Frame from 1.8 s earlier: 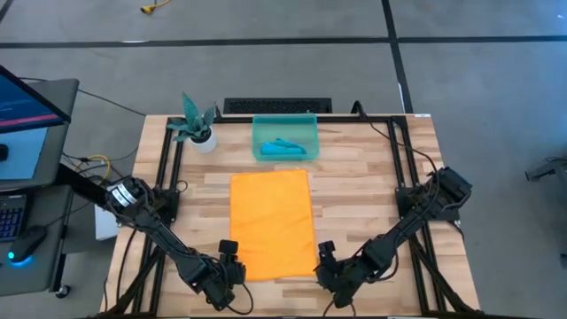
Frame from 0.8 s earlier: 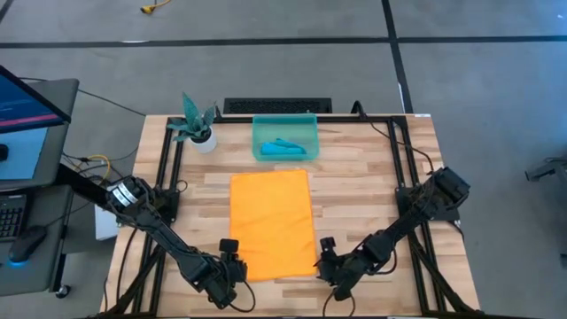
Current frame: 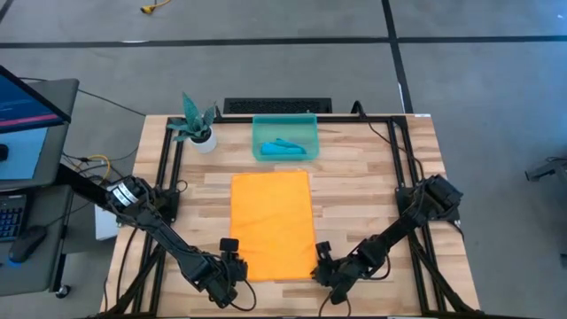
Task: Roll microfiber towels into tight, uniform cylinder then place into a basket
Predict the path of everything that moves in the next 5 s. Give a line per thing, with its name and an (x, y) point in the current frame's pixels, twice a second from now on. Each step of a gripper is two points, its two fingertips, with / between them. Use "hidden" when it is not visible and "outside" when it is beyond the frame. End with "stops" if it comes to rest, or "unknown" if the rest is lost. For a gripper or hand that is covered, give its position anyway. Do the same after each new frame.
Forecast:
robot's left gripper: (241, 263)/(240, 273) (242, 266)/(241, 267) (241, 267)/(241, 267) (239, 273)/(239, 273) (232, 261)/(232, 261) (231, 223)/(231, 223) (233, 215)/(233, 215) (231, 230)/(231, 230) (238, 213)/(238, 213) (238, 209)/(238, 209) (233, 201)/(233, 201)
robot's right gripper: (313, 275)/(311, 271) (311, 273)/(311, 272) (311, 275)/(311, 275) (309, 281)/(309, 281) (307, 266)/(307, 265) (304, 222)/(304, 222) (310, 210)/(310, 210) (308, 230)/(308, 229) (312, 208)/(312, 208) (310, 204)/(310, 203) (309, 202)/(309, 202)

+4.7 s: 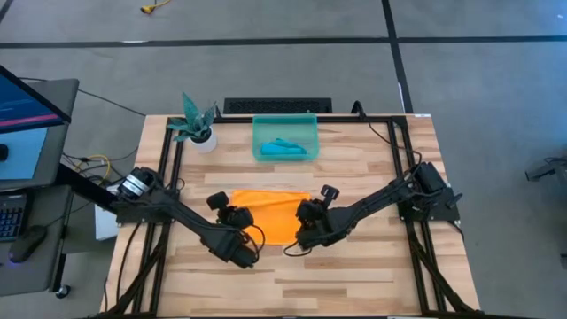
robot's left gripper: (236, 205)/(236, 205) (234, 201)/(234, 201) (240, 201)/(240, 202) (235, 199)/(238, 206) (231, 199)/(235, 205) (224, 194)/(228, 200) (242, 201)/(246, 208) (245, 198)/(249, 204) (241, 196)/(245, 202) (239, 195)/(244, 201) (234, 195)/(239, 200)
robot's right gripper: (310, 201)/(310, 201) (309, 202)/(309, 202) (308, 203)/(309, 203) (307, 200)/(310, 195) (309, 194)/(314, 184) (342, 185)/(347, 179) (339, 193)/(344, 187) (332, 192)/(337, 186) (299, 220)/(302, 213) (296, 227)/(297, 220) (291, 233)/(293, 226)

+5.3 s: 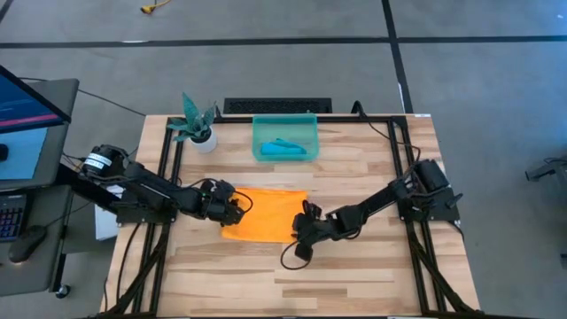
orange microfiber towel: (266, 214) (269, 219) (270, 220) (272, 221) (276, 223) stops
robot's left gripper: (233, 195)/(238, 199) (234, 194)/(239, 198) (250, 213)/(253, 220) (251, 220)/(254, 226) (255, 229)/(257, 236) (255, 229)/(257, 236) (255, 229)/(257, 236) (257, 232)/(258, 239) (259, 216)/(261, 223) (254, 207)/(257, 213) (249, 209)/(252, 214)
robot's right gripper: (291, 235)/(292, 229) (293, 245)/(294, 239) (294, 223)/(296, 216) (301, 204)/(304, 198) (309, 208)/(311, 202) (303, 201)/(306, 195) (290, 206)/(293, 200) (291, 200)/(294, 194) (289, 207)/(291, 201) (290, 229)/(292, 222) (296, 236)/(297, 230)

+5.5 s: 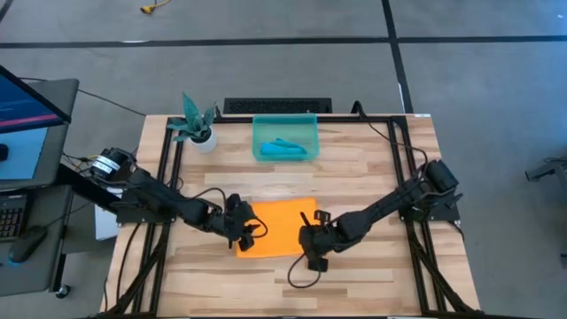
orange microfiber towel: (277, 227) (277, 227) (277, 227) (280, 220) (282, 214) (282, 214) (282, 214) (290, 221) (305, 229) stops
robot's left gripper: (258, 218)/(260, 225) (255, 218)/(258, 225) (254, 217)/(257, 225) (254, 217)/(257, 224) (251, 215)/(254, 223) (247, 214)/(250, 221) stops
robot's right gripper: (306, 245)/(307, 238) (312, 242)/(313, 235) (310, 218)/(313, 212) (308, 197)/(311, 192) (296, 210)/(299, 204) (273, 242)/(274, 235) (274, 241)/(276, 235) (292, 247)/(293, 241) (315, 251)/(316, 244) (306, 208)/(309, 202) (313, 204)/(317, 199)

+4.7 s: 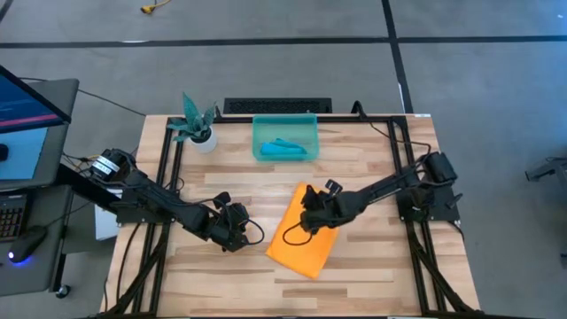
orange microfiber towel: (307, 230) (307, 230) (299, 228) (297, 236) (297, 237) (292, 234) (282, 227) stops
robot's left gripper: (246, 213)/(249, 220) (246, 212)/(249, 219) (252, 219)/(254, 226) (268, 220)/(270, 228) (279, 221)/(280, 229) (272, 217)/(274, 224) (263, 211)/(265, 218) (256, 223)/(258, 231) (257, 264)/(257, 273) (259, 276)/(257, 284) (260, 273)/(258, 280)
robot's right gripper: (310, 204)/(313, 198) (312, 203)/(316, 199) (295, 204)/(298, 199) (285, 208)/(288, 203) (307, 204)/(310, 198) (321, 204)/(325, 198) (323, 205)/(326, 199) (324, 223)/(325, 216) (306, 259)/(305, 251) (312, 279)/(309, 271) (313, 282)/(311, 274)

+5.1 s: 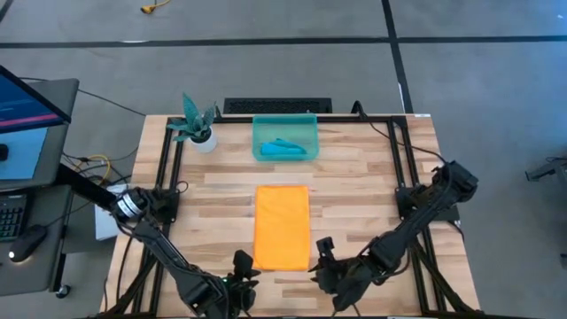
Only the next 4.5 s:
robot's left gripper: (260, 272)/(258, 280) (258, 262)/(256, 272) (260, 259)/(258, 271) (265, 258)/(262, 270) (263, 257)/(262, 263) (265, 258)/(264, 259) stops
robot's right gripper: (311, 280)/(309, 271) (302, 273)/(300, 265) (302, 272)/(300, 264) (302, 271)/(301, 264) (304, 274)/(303, 266) (307, 279)/(305, 270) (306, 279)/(302, 264) (307, 271)/(304, 257) (307, 269)/(305, 255) (305, 265)/(304, 260)

